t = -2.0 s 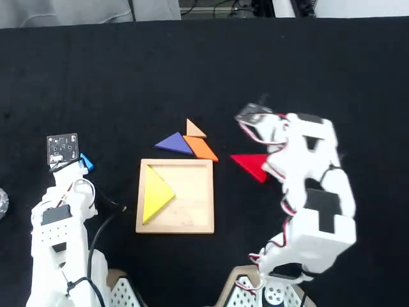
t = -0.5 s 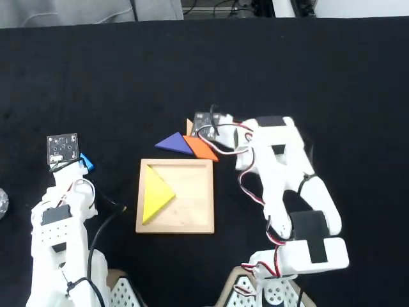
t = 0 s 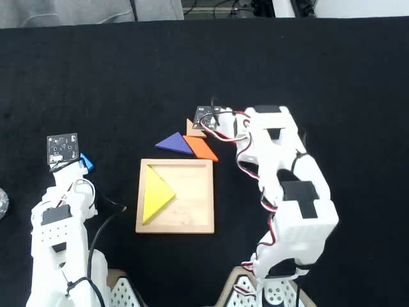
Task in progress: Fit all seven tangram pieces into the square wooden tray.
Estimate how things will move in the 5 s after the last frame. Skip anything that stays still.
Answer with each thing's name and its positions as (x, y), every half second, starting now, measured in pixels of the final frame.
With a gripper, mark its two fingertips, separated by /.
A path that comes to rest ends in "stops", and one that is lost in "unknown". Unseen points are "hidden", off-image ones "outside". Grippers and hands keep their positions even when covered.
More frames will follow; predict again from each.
large red triangle: (243, 143) (241, 141) (240, 137) (231, 146) (232, 151) (236, 152) hidden (236, 148) hidden hidden hidden
right gripper: (251, 155)/(252, 133) (249, 151)/(250, 131) (247, 146)/(249, 127) (249, 143)/(252, 122) (267, 144)/(271, 123) (255, 157)/(260, 134) (233, 170)/(241, 145) (227, 172)/(236, 144) (226, 167)/(235, 139) (227, 161)/(235, 134) (226, 160)/(233, 135)

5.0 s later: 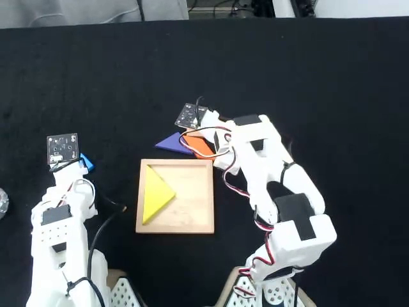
large red triangle: hidden hidden (226, 144) (213, 162) (196, 185) (180, 207) (176, 213) stops
right gripper: (226, 160)/(233, 135) (225, 158)/(231, 136) (226, 156)/(231, 136) (213, 173)/(215, 154) (197, 195)/(196, 176) (181, 217)/(177, 198) (178, 222)/(174, 203) (176, 224)/(172, 203) (178, 218)/(175, 196) (182, 205)/(182, 184) (183, 204)/(183, 185)

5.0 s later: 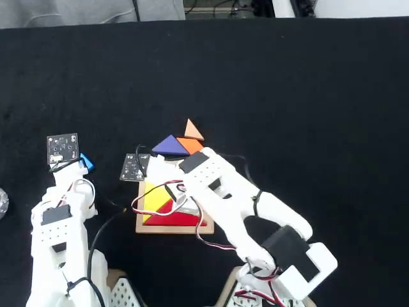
orange parallelogram: (195, 148) (195, 148) (195, 148) (195, 148) (195, 148) (195, 149) (195, 149) (197, 149) (200, 154) (200, 175) (195, 188)
right gripper: (183, 204)/(183, 185) (188, 187)/(192, 168) (199, 160)/(210, 145) (189, 151)/(206, 138) (186, 151)/(204, 138) (185, 151)/(203, 139) (185, 152)/(202, 142) (188, 150)/(203, 142) (192, 154)/(206, 146) (192, 176)/(206, 168) (189, 191)/(203, 183)

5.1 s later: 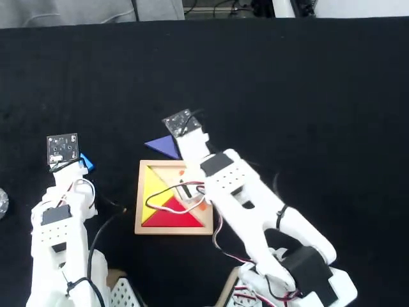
large red triangle: (173, 216) (173, 216) (175, 215) (180, 215) stops
orange parallelogram: (194, 190) (196, 187) hidden hidden hidden (204, 190) (204, 190) (205, 190) (207, 196) (207, 202) (206, 205)
square wooden tray: (174, 197) (174, 197) (178, 196) (182, 196) stops
large yellow triangle: (154, 195) (154, 195) (157, 194) (162, 193) stops
right gripper: (188, 193)/(202, 185) (189, 190)/(204, 185) (192, 188)/(208, 185) (196, 187)/(211, 185) (197, 187)/(213, 184) (197, 186)/(214, 183) (197, 181)/(215, 178) (197, 178)/(215, 175) (199, 180)/(215, 177) (202, 185)/(216, 181) (202, 189)/(215, 184)

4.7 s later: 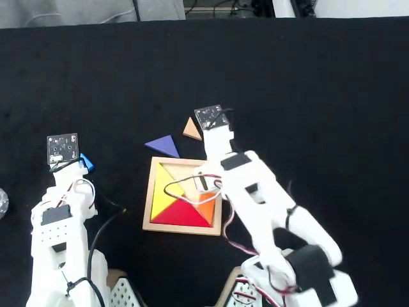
large red triangle: (182, 215) (182, 215) (182, 215) (182, 215) (183, 215) (183, 215) (181, 217) (179, 220) (178, 223) (178, 217) (180, 210)
orange parallelogram: (206, 205) (206, 205) (206, 205) (206, 205) (208, 205) (208, 205) (206, 207) (204, 209) (202, 210) (202, 204) (202, 195)
square wooden tray: (185, 196) (185, 196) (185, 196) (185, 196) (185, 196) (185, 196) (183, 198) (181, 201) (179, 203) (178, 199) (178, 192)
large yellow triangle: (165, 192) (165, 192) (165, 192) (165, 192) (166, 192) (166, 192) (163, 195) (160, 198) (158, 201) (157, 198) (157, 193)
right gripper: (203, 187)/(217, 183) (201, 191)/(215, 185) (200, 194)/(213, 187) (195, 187)/(208, 179) (192, 194)/(204, 185) (192, 187)/(205, 179) (189, 184)/(201, 175) (185, 180)/(197, 172) (181, 177)/(193, 168) (177, 171)/(189, 161) (176, 153)/(190, 142)

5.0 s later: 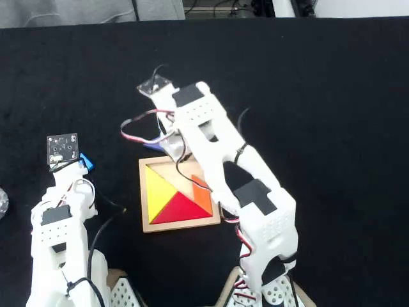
purple triangle: (163, 144) (163, 144) (163, 144) (163, 144) (163, 144) (163, 144) (162, 145) (161, 147) (157, 150) stops
left gripper: (76, 195)/(83, 195) (69, 197)/(76, 196) (65, 198)/(72, 197) (59, 201)/(66, 199) stops
right gripper: (176, 153)/(190, 142) (180, 132)/(194, 119) (160, 153)/(168, 132) (158, 154)/(167, 132) (158, 156)/(166, 133) (158, 156)/(166, 134) (157, 156)/(165, 135) (157, 156)/(164, 137) (158, 157)/(162, 140) (155, 155)/(157, 136) (151, 158)/(149, 138)

